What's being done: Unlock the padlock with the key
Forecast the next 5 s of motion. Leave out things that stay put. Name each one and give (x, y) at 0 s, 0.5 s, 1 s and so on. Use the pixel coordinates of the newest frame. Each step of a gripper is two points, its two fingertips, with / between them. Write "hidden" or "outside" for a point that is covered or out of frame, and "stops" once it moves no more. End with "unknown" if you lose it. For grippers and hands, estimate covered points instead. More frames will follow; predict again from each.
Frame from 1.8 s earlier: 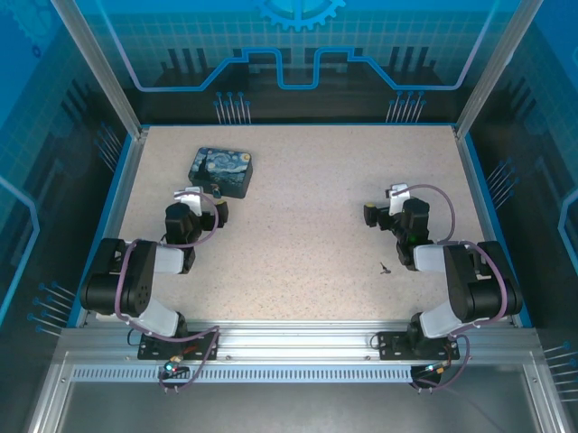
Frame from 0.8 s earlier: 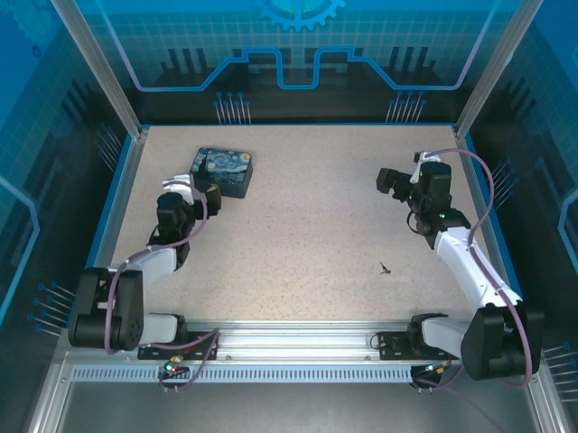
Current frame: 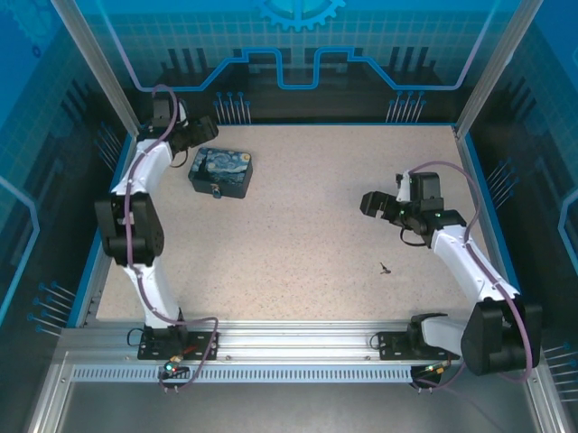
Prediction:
Starry Night tin box: (220, 172) (220, 172) (274, 191) (314, 210) (314, 210) (306, 217) (305, 220) (307, 221) stops
small blue padlock: (216, 192) (216, 192) (269, 213) (322, 233) (322, 233) (309, 241) (304, 245) (304, 246) (311, 246) stops
robot's left gripper: (184, 141)/(210, 130) (194, 157)/(216, 143) (247, 185)/(270, 174) (261, 216)/(285, 203) (266, 210)/(288, 195) (273, 212)/(294, 196) (274, 218)/(294, 201) (277, 222)/(295, 204) (277, 222)/(296, 206) (271, 221)/(290, 204) (272, 222)/(291, 205)
robot's right gripper: (365, 203)/(392, 211) (365, 201)/(393, 210) (359, 206)/(383, 218) (351, 209)/(372, 222) (329, 189)/(351, 200) (312, 207)/(336, 216) (320, 223)/(347, 232) (338, 213)/(367, 225) (351, 226)/(382, 236) (377, 250)/(394, 259) (378, 262)/(391, 269)

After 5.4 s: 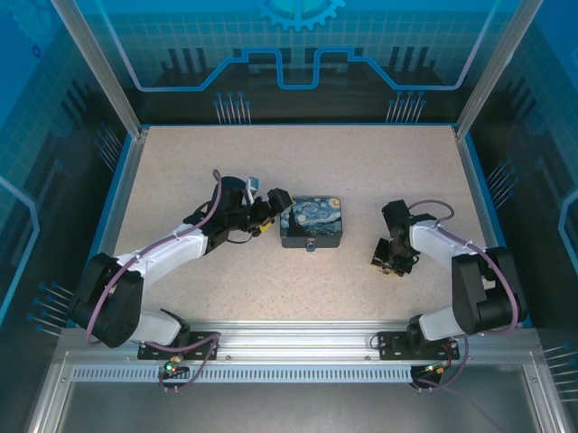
small metal keys on ring: (385, 269) (380, 271) (372, 270) (350, 251) (328, 232) (316, 226) (311, 227) (311, 227) (312, 227) (312, 224) (314, 221)
robot's left gripper: (274, 220)/(292, 203) (275, 220)/(293, 204) (275, 221)/(293, 204) (277, 222)/(294, 205) (288, 198)/(304, 182) (295, 205)/(306, 190) (304, 213)/(314, 202) (308, 218)/(315, 211) (312, 219)/(315, 216) stops
robot's right gripper: (378, 266)/(390, 271) (379, 269)/(384, 270) (378, 270)/(379, 270) (366, 253)/(367, 253) (334, 221)/(335, 222) (314, 220)/(315, 220) (308, 223)/(309, 223) (311, 224)/(312, 224) (313, 223)/(313, 223) (314, 223)/(314, 223) (317, 214)/(331, 211)

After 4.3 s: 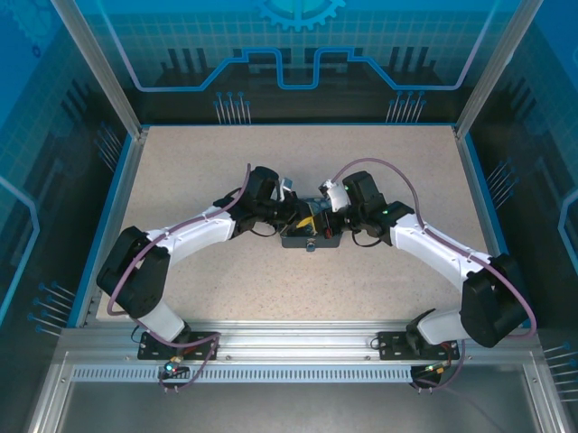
small metal keys on ring: (312, 226) (314, 222) (316, 212) (316, 192) (309, 181) (308, 179) (307, 179) (307, 179) (306, 179) (305, 179) (316, 192)
robot's left gripper: (313, 218)/(313, 217) (313, 217)/(313, 217) (314, 207)/(314, 207) (311, 184)/(311, 184) (303, 173)/(303, 173) (300, 170)/(300, 170) (301, 171)/(301, 171) (301, 171)/(301, 171) (301, 172)/(301, 171) (300, 171)/(300, 171) (286, 178)/(294, 168)
robot's right gripper: (313, 223)/(314, 223) (310, 222)/(321, 219) (332, 208)/(345, 212) (329, 190)/(335, 198) (327, 175)/(330, 183) (313, 171)/(316, 177) (310, 169)/(311, 173) (306, 172)/(308, 176) (307, 176)/(309, 179) (308, 178)/(308, 178) (316, 186)/(316, 186)

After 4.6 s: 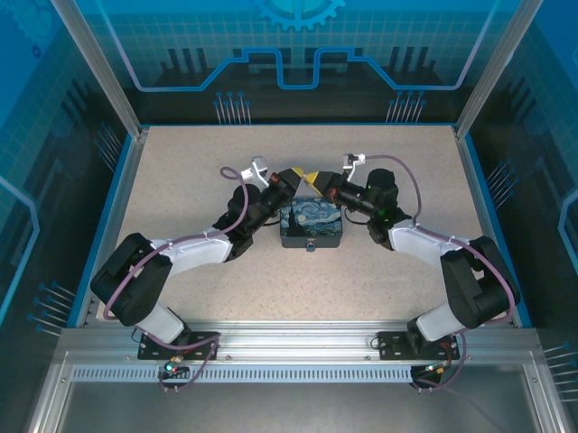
small metal keys on ring: (305, 180) (319, 195) (333, 210) (338, 214) (336, 212) stops
robot's left gripper: (300, 171)/(300, 171) (280, 179)/(290, 168) (273, 231)/(296, 228) (280, 264)/(305, 270) (286, 256)/(312, 266) (297, 250)/(322, 260) (305, 246)/(330, 254) (314, 242)/(338, 246) (319, 240)/(340, 238) (322, 243)/(339, 240) (319, 241)/(334, 237)
robot's right gripper: (308, 178)/(308, 178) (318, 188)/(318, 189) (337, 208)/(337, 209) (346, 223)/(347, 224) (341, 217)/(341, 218) (336, 210)/(336, 210) stops

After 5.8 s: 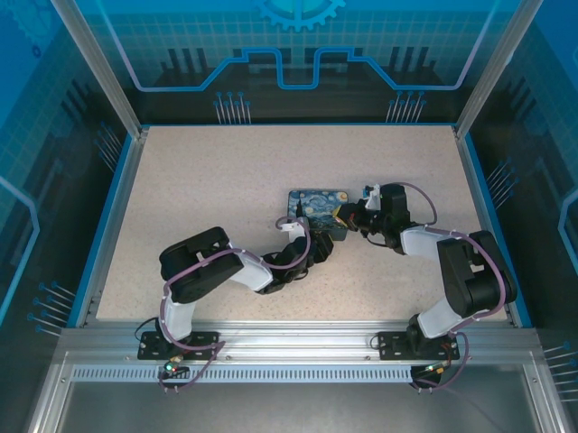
small metal keys on ring: (331, 215) (331, 214) (330, 212) (330, 191) (335, 221) (334, 238) (333, 234) (332, 230) stops
robot's left gripper: (318, 242)/(328, 239) (320, 241)/(328, 239) (324, 240)/(324, 239) (320, 238)/(321, 238) (317, 233)/(318, 232) (318, 223)/(318, 222) stops
robot's right gripper: (334, 213)/(335, 213) (334, 212)/(334, 212) (333, 210)/(333, 211) (334, 192)/(335, 193) (341, 220)/(342, 220) (337, 238)/(337, 238) (337, 234)/(337, 234) (336, 230)/(337, 230) stops

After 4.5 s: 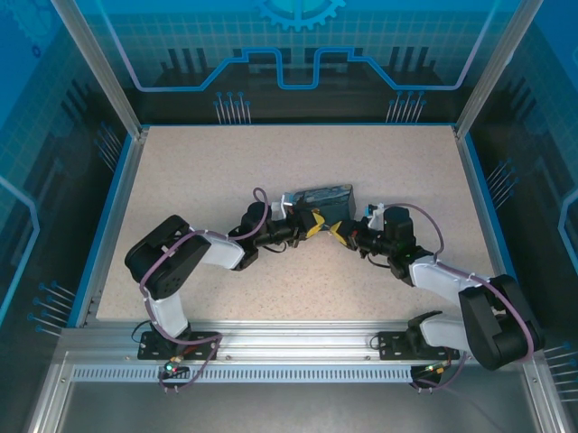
Starry Night tin box: (323, 208) (324, 207) (324, 207) (323, 207) (322, 206) (322, 206) (320, 204) (315, 201) (309, 198) (303, 200) (303, 205)
small blue padlock: (322, 223) (322, 223) (322, 223) (321, 222) (320, 221) (320, 220) (318, 219) (315, 217) (312, 217) (308, 222) (306, 226)
small metal keys on ring: (329, 229) (331, 228) (329, 228) (327, 227) (325, 226) (324, 224) (323, 223) (318, 221) (313, 219) (311, 224) (309, 228)
robot's left gripper: (321, 223)/(322, 222) (321, 223)/(322, 223) (321, 223)/(322, 223) (320, 223)/(321, 222) (320, 222)/(320, 222) (319, 219)/(319, 219) (319, 219)/(319, 218) (315, 221)/(316, 220) (311, 220)/(311, 219) (308, 223)/(308, 223) (306, 228)/(307, 227)
robot's right gripper: (333, 229)/(333, 229) (335, 229)/(335, 229) (333, 229)/(333, 230) (331, 228)/(332, 228) (330, 227)/(330, 227) (328, 224)/(328, 225) (327, 224)/(328, 224) (321, 222)/(321, 223) (316, 220)/(316, 221) (312, 223)/(312, 224) (310, 228)/(310, 229)

